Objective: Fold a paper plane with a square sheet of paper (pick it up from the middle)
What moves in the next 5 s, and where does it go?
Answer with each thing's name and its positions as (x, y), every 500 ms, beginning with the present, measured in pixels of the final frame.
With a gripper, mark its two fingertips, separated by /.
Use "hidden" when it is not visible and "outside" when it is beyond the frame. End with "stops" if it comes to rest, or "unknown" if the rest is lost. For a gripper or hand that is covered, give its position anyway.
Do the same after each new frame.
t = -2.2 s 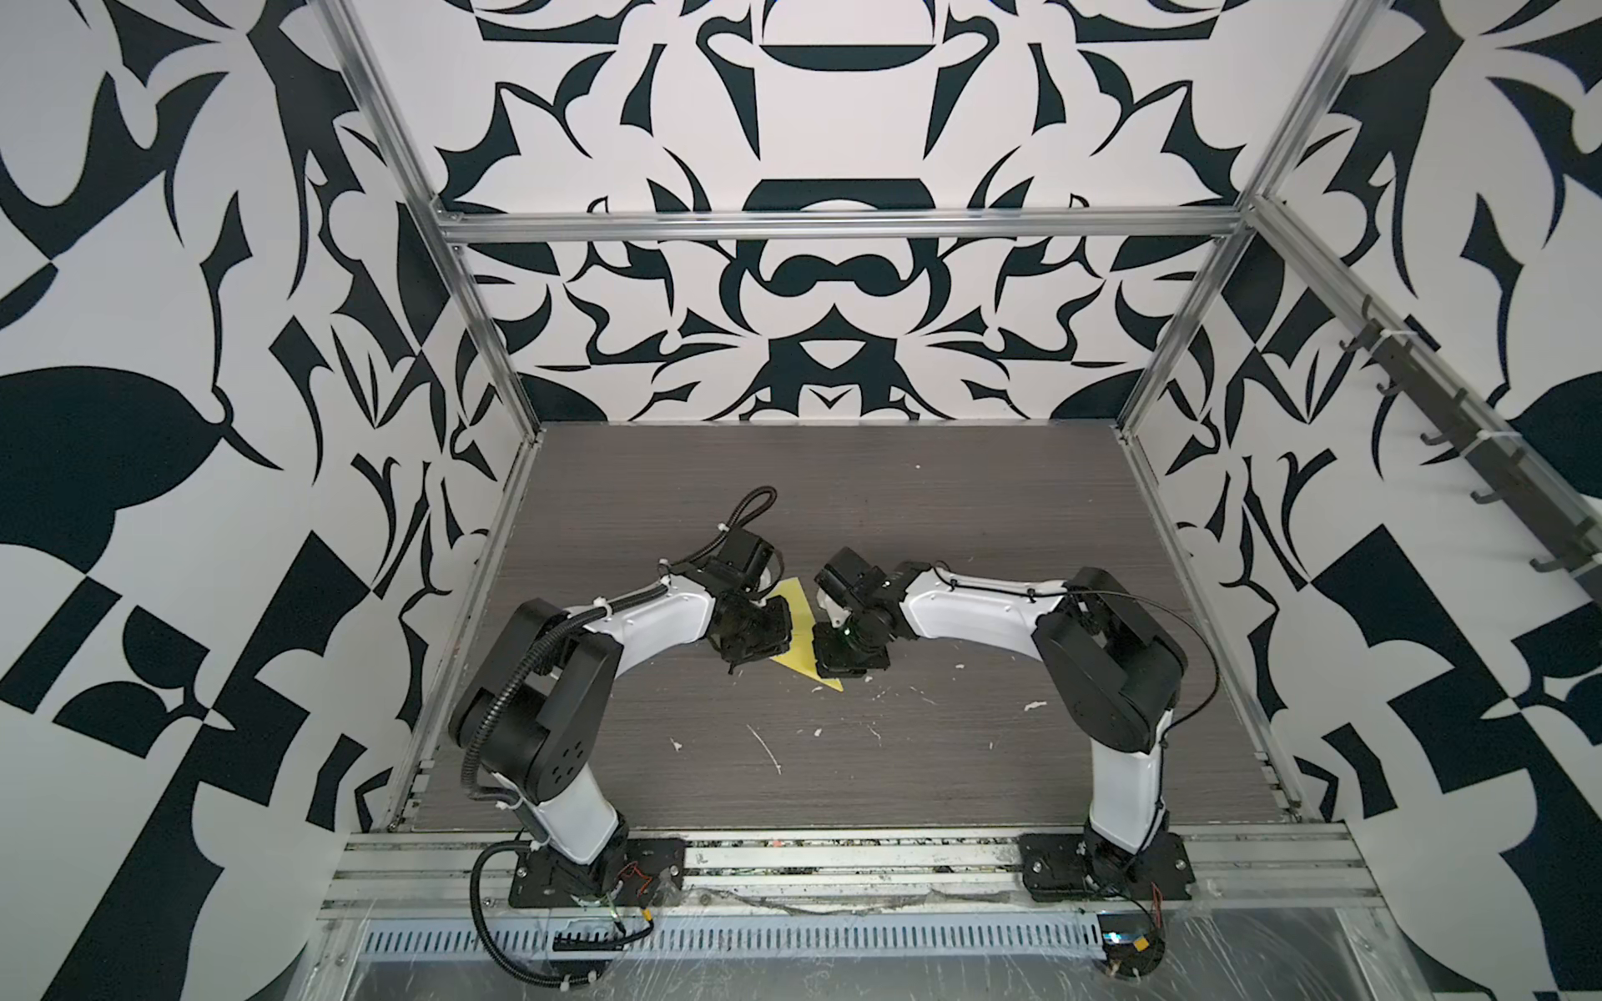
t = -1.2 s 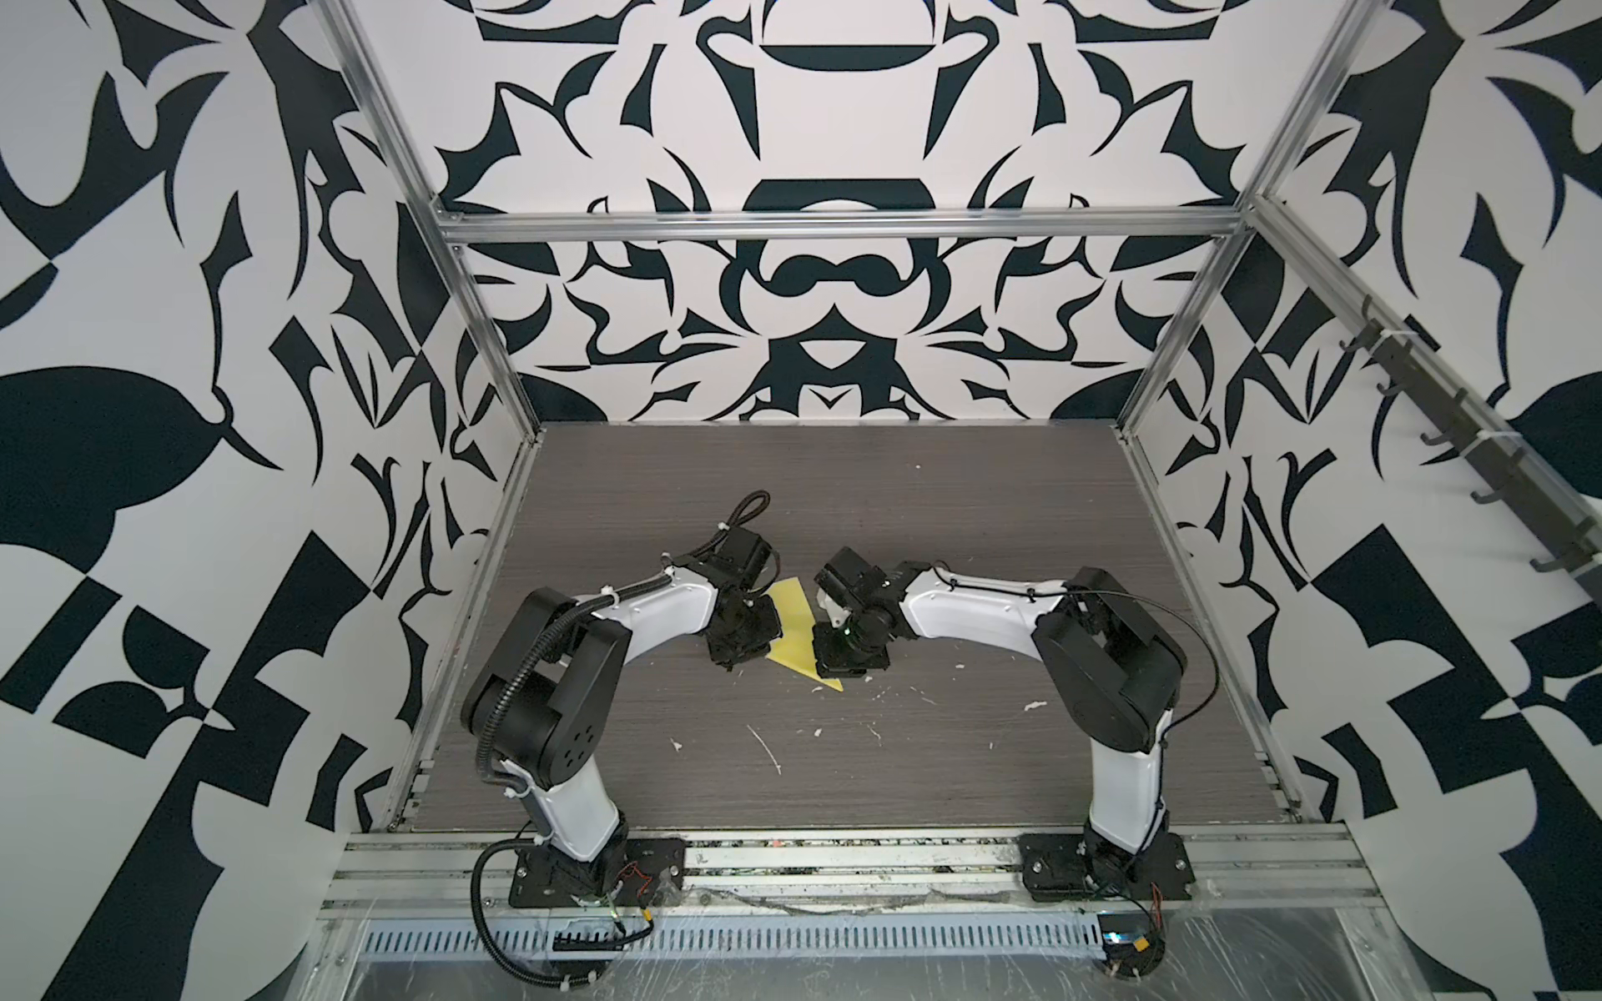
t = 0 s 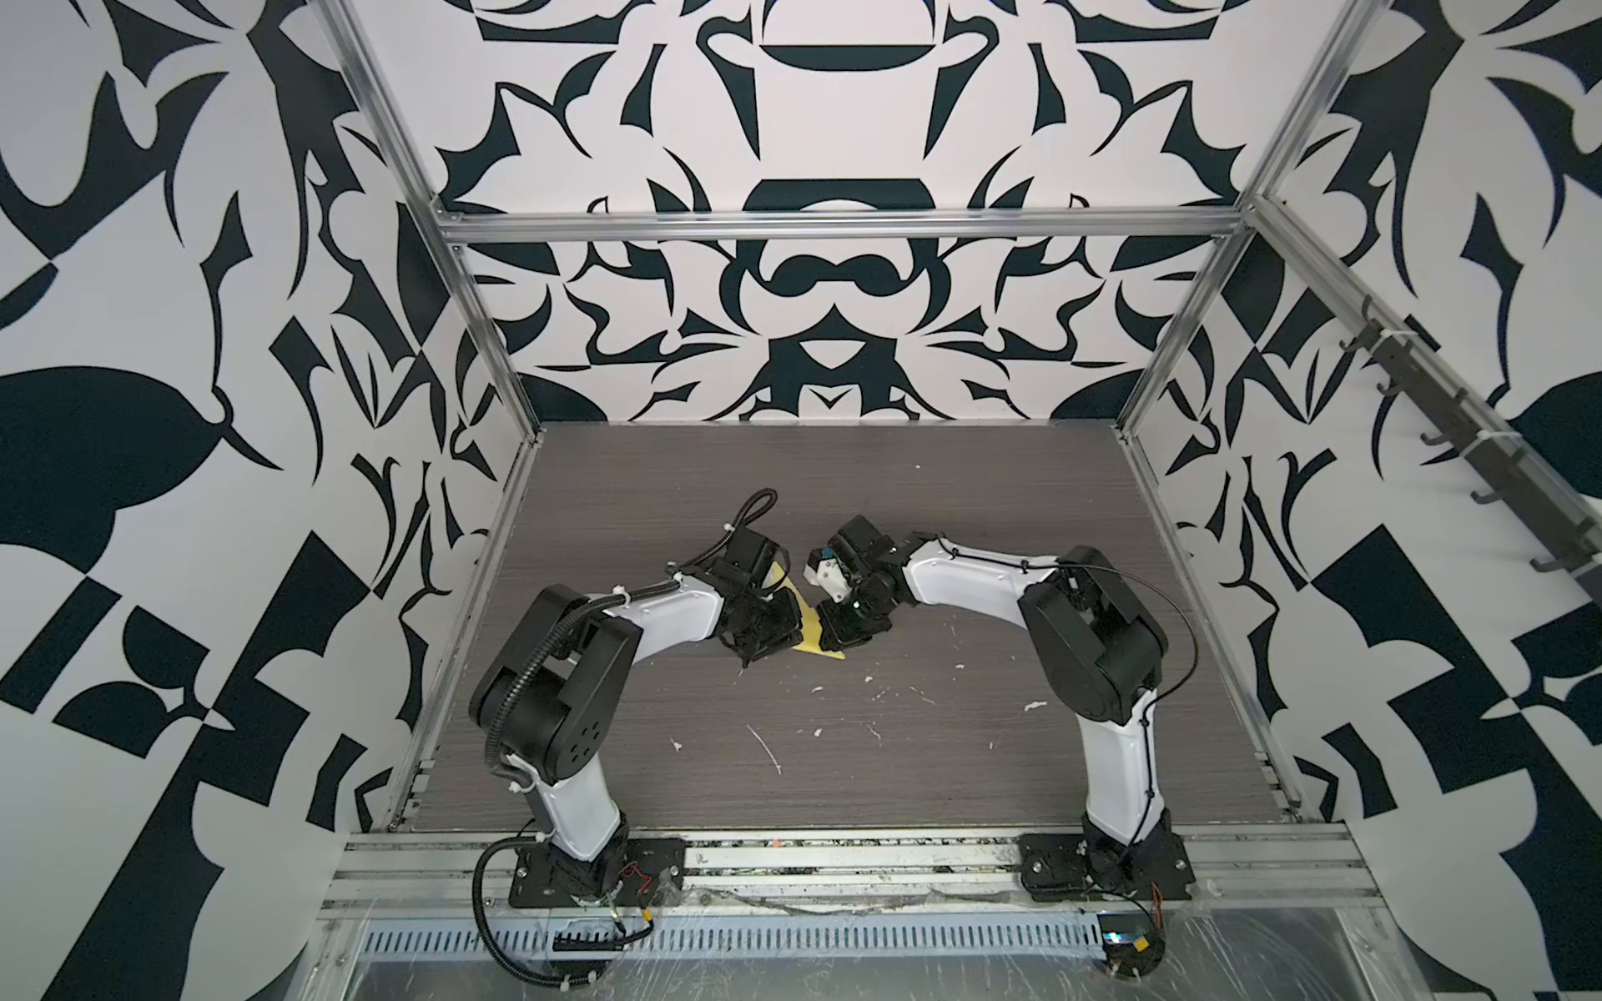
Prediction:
robot's left gripper: (801, 639)/(802, 639) (806, 641)/(806, 641) (794, 646)/(794, 646) (770, 645)/(770, 645) (747, 627)/(748, 626) (781, 643)/(781, 643) stops
robot's right gripper: (822, 648)/(822, 648) (823, 647)/(823, 647) (825, 646)/(825, 646) (825, 646)/(825, 646) (825, 646)/(825, 646) (824, 646)/(824, 646) (805, 654)/(805, 654) (809, 649)/(809, 649) (802, 639)/(802, 639) (827, 644)/(827, 644) (861, 636)/(861, 636)

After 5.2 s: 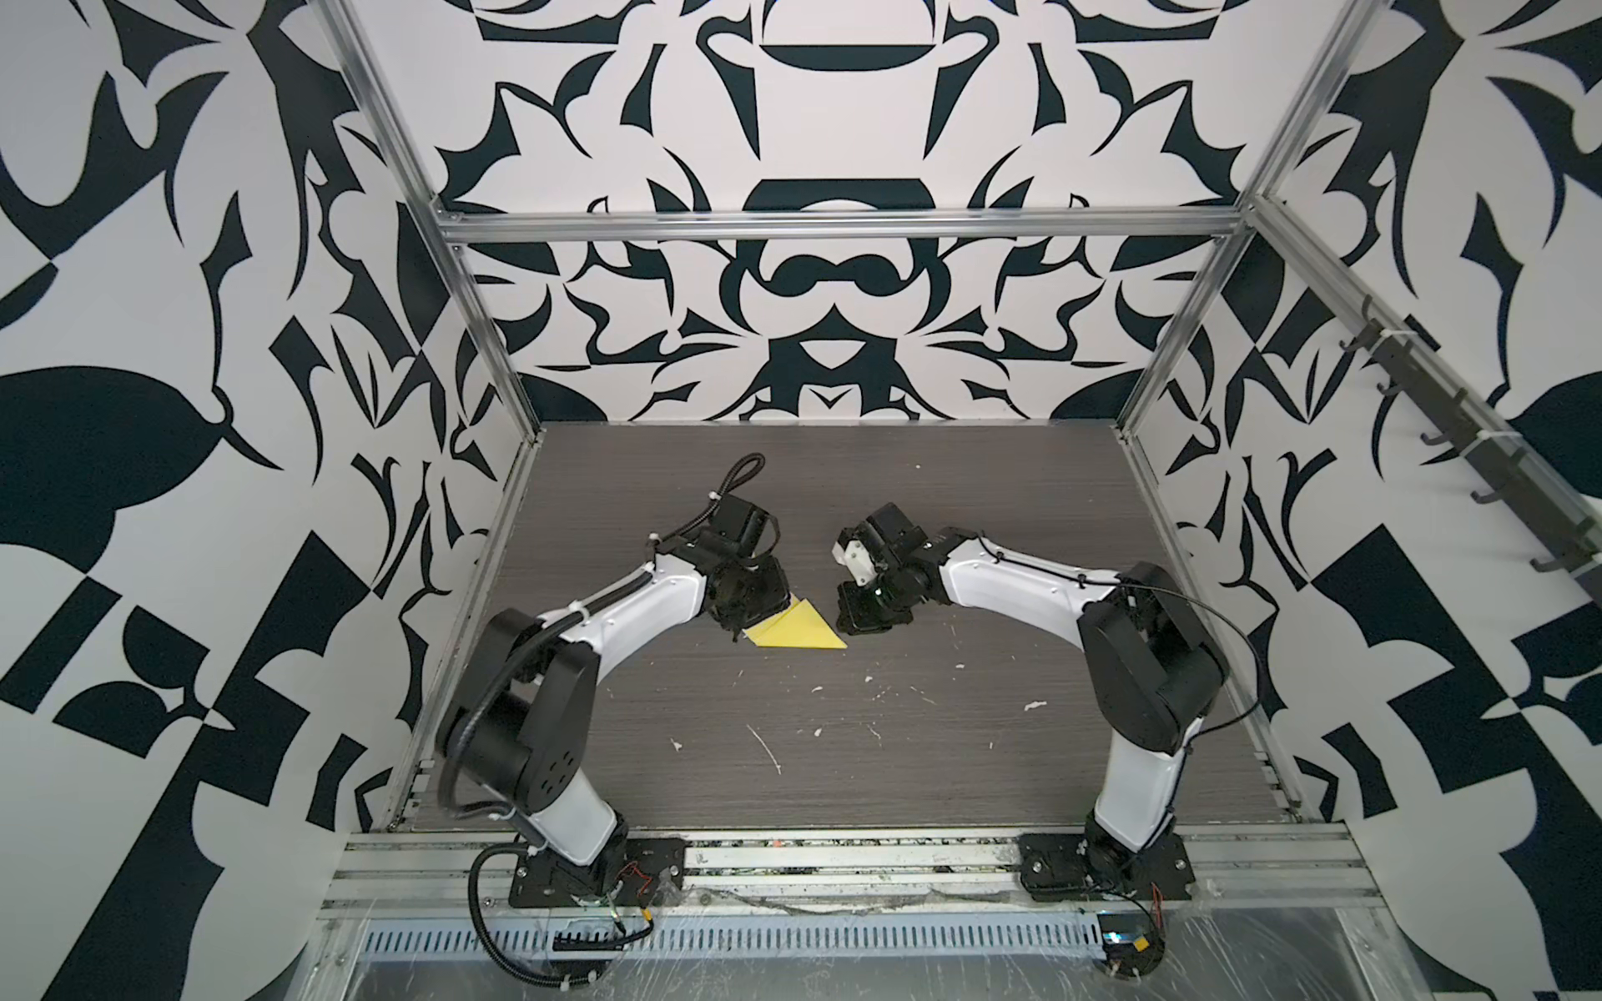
robot's left gripper: (773, 609)/(787, 601) (739, 647)/(765, 622) (743, 653)/(766, 624) (754, 646)/(770, 624) (764, 645)/(777, 627) stops

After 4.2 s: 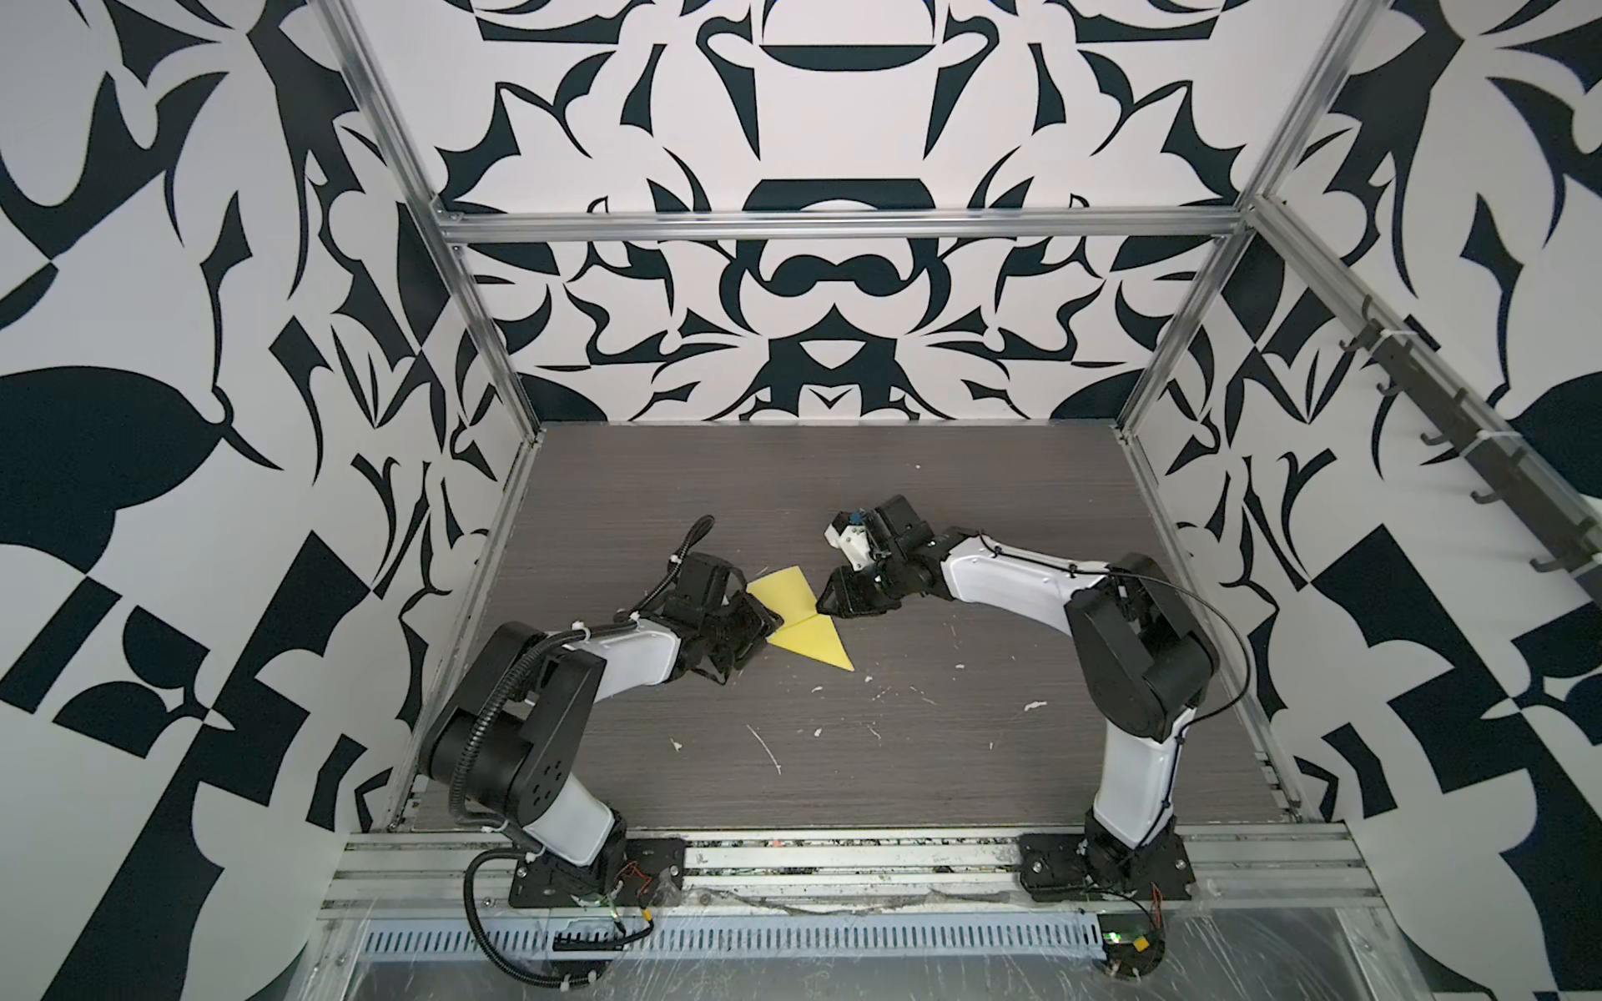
yellow paper sheet: (796, 618) (798, 617) (800, 616) (798, 616) (789, 616) (781, 616) (776, 617) (775, 618) stops
robot's left gripper: (765, 641)/(781, 621) (766, 640)/(783, 619) (768, 637)/(786, 616) (779, 624)/(792, 607) (789, 616)/(792, 612) (779, 614)/(779, 614) (771, 616)/(771, 616) (769, 622)/(769, 622) (768, 623)/(769, 622) (760, 626)/(765, 617) (741, 627)/(753, 608)
robot's right gripper: (818, 608)/(832, 607) (823, 625)/(836, 623) (829, 623)/(835, 623) (830, 624)/(834, 624) (830, 622)/(836, 622) (845, 611)/(878, 599) (797, 650)/(818, 625) (797, 660)/(808, 643) stops

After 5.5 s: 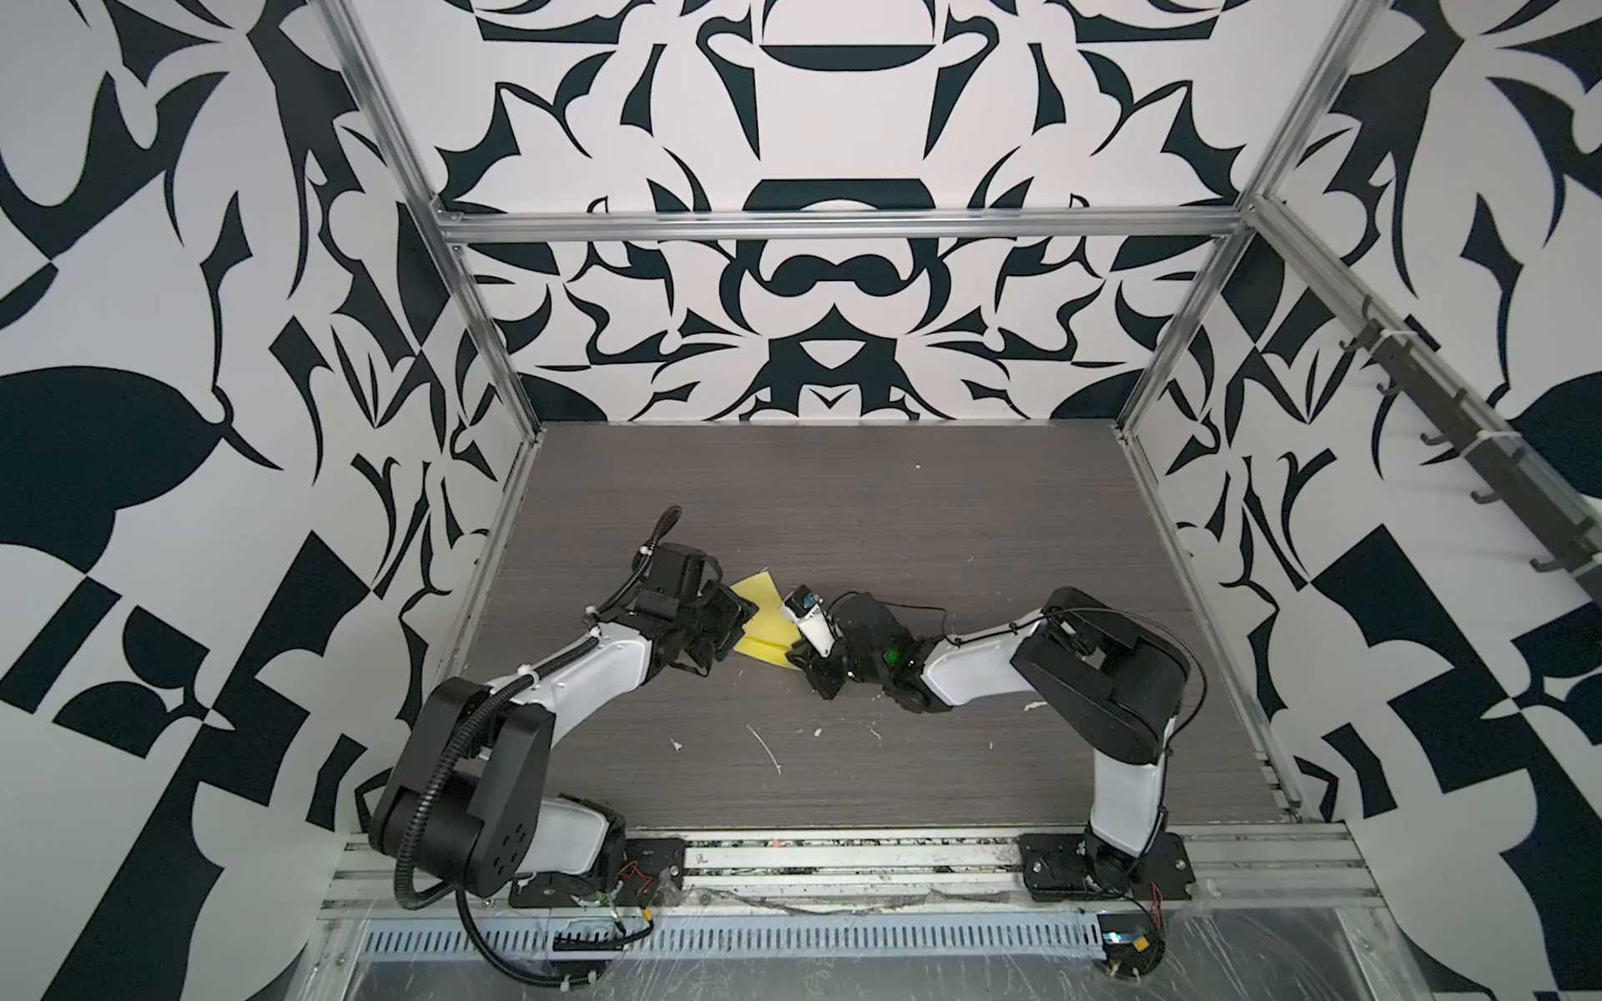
yellow paper sheet: (764, 621) (764, 621) (764, 621) (767, 619) (768, 621) (768, 625) (770, 626) (772, 627) (770, 632) (760, 647) (758, 655)

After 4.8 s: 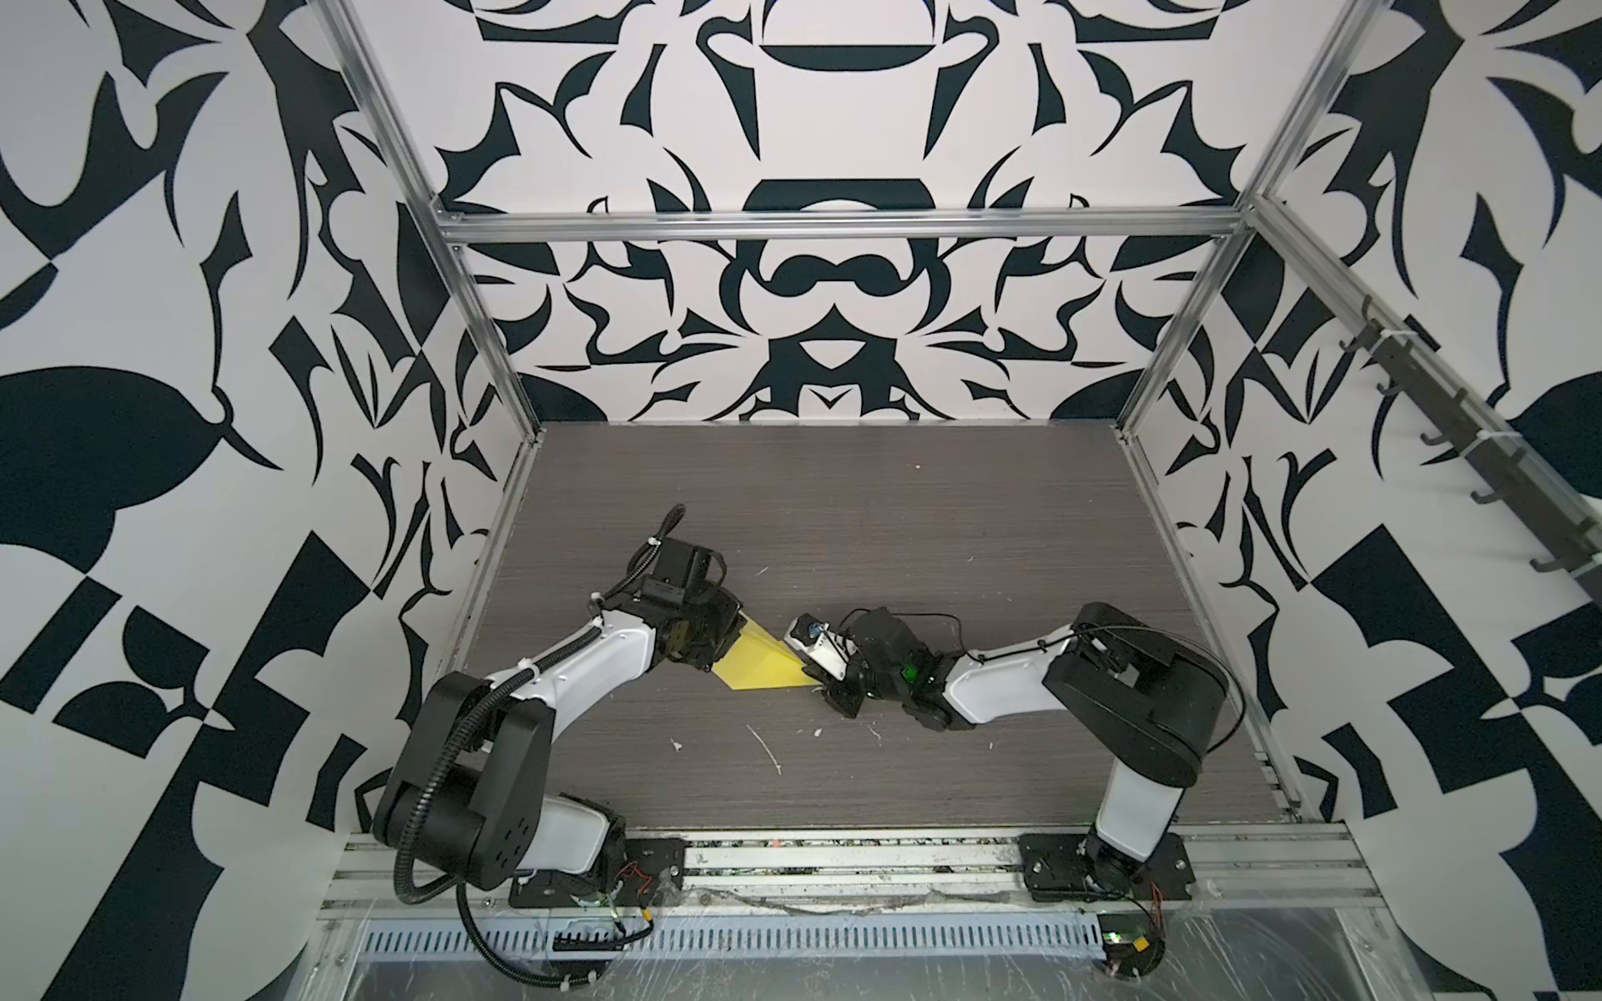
robot's left gripper: (739, 631)/(745, 621) (744, 622)/(744, 622) (743, 622)/(743, 622) (742, 622)/(742, 622) (741, 623)/(741, 623) (717, 625)/(730, 602) (699, 628)/(717, 596) (703, 632)/(717, 607) (714, 636)/(721, 625) (726, 643)/(729, 638) (739, 642)/(741, 639)
robot's right gripper: (804, 669)/(806, 665) (798, 672)/(805, 661) (792, 665)/(797, 658) (791, 668)/(797, 659) (794, 665)/(797, 659) (794, 665)/(794, 665) (782, 671)/(782, 671) stops

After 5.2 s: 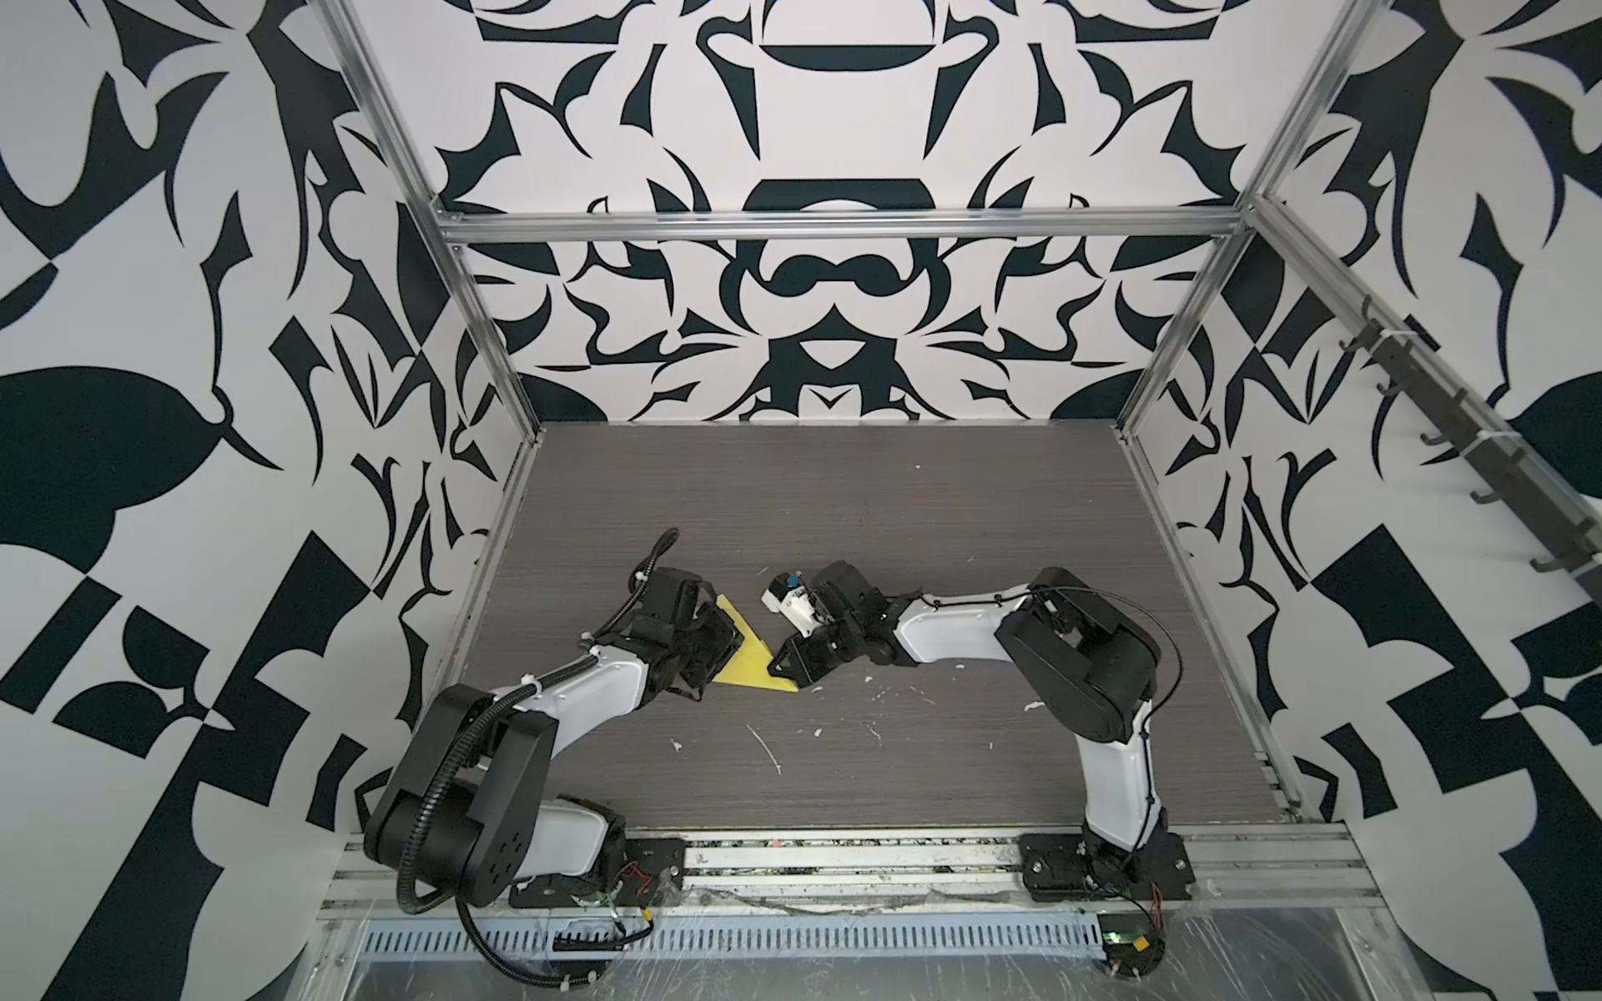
robot's right gripper: (771, 671)/(772, 670) (771, 673)/(771, 673) (771, 672)/(771, 672) (769, 673)/(772, 672) (770, 673)/(772, 672) (770, 673)/(772, 672) (771, 674)/(773, 673) (775, 665)/(783, 662) (799, 651)/(807, 650) (771, 649)/(771, 649) (765, 648)/(765, 648)

